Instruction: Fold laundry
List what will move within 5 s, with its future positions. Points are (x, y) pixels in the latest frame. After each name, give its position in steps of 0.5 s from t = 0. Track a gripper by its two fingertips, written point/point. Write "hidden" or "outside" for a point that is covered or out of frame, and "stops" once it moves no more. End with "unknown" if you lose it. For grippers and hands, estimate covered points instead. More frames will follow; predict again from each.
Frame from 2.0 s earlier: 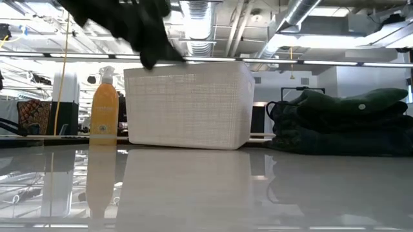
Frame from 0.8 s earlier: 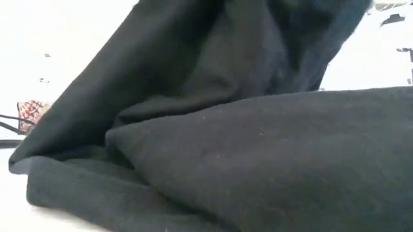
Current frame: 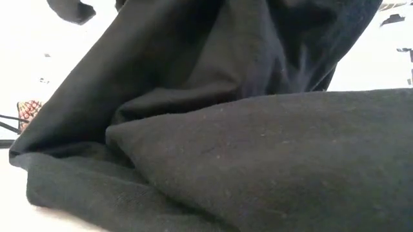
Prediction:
black shirt: (216, 126) (216, 126) (202, 119) (175, 110) (140, 101) (104, 92) (124, 92) (157, 94) (190, 97) (210, 117) (213, 119)

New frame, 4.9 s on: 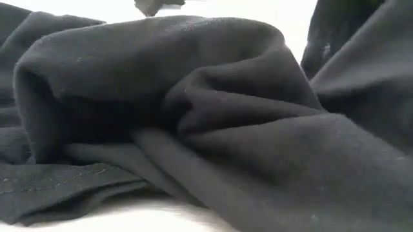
black shirt: (213, 119) (213, 119) (213, 119) (191, 108) (168, 97) (185, 96) (261, 111) (310, 122) (310, 124) (280, 122) (204, 113)
left gripper: (147, 17)/(153, 17) (174, 87)/(197, 84) (181, 106)/(187, 106) outside outside outside outside outside outside (355, 35)/(355, 48) outside

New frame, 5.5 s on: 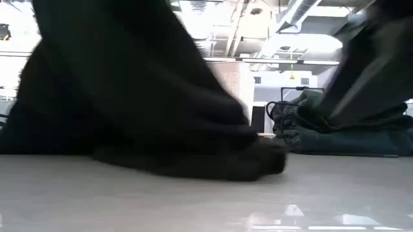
black shirt: (129, 103) (116, 113) (150, 93) (184, 74) (206, 81) (158, 87) (198, 106) (179, 128) (153, 145) stops
right gripper: (316, 115)/(330, 122) (243, 124)/(249, 137) outside outside outside outside outside outside (270, 79)/(273, 80) (306, 128)/(313, 131) (300, 141)/(305, 143)

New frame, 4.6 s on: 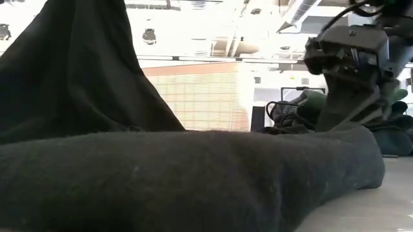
black shirt: (152, 145) (152, 145) (155, 147) (155, 147) (155, 147) (155, 147) (155, 147) (163, 145) (182, 130) (197, 113) (205, 115)
right gripper: (313, 139)/(321, 142) (296, 141)/(301, 144) (289, 19)/(294, 23) (313, 106)/(325, 113) (306, 136)/(316, 142) (302, 140)/(309, 143) (295, 139)/(306, 145) (308, 122)/(314, 124) (324, 55)/(330, 56) (330, 5)/(336, 7) (359, 13)/(365, 15)

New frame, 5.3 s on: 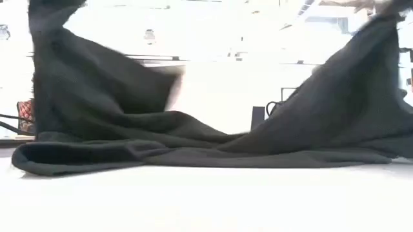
black shirt: (210, 116) (203, 132) (203, 128) (201, 111) (199, 104) (201, 131) (200, 136) (200, 137) (200, 137) (192, 97) (190, 79)
left gripper: (43, 8)/(48, 5) (21, 57)/(28, 54) (52, 51)/(60, 47) (71, 47)/(79, 43) outside (26, 48)/(33, 44) (10, 61)/(17, 58) (8, 66)/(14, 62) (12, 61)/(19, 57) outside outside
right gripper: (377, 17)/(383, 20) (388, 82)/(396, 85) (351, 70)/(358, 73) (328, 63)/(336, 66) outside outside (370, 49)/(377, 52) (314, 92)/(321, 95) (295, 133)/(301, 136) outside outside

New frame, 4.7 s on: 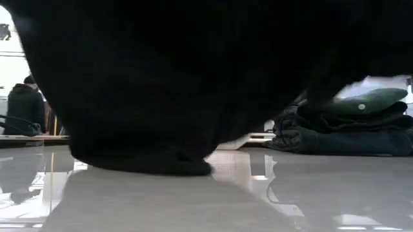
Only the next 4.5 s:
black shirt: (187, 71) (193, 84) (219, 100) (203, 119) (200, 128) (199, 136) (203, 132) (222, 124) (206, 171) (206, 171)
right gripper: outside outside (328, 26)/(334, 28) (296, 18)/(302, 22) outside (228, 97)/(237, 98) (257, 110)/(264, 113) (338, 28)/(345, 31) outside outside

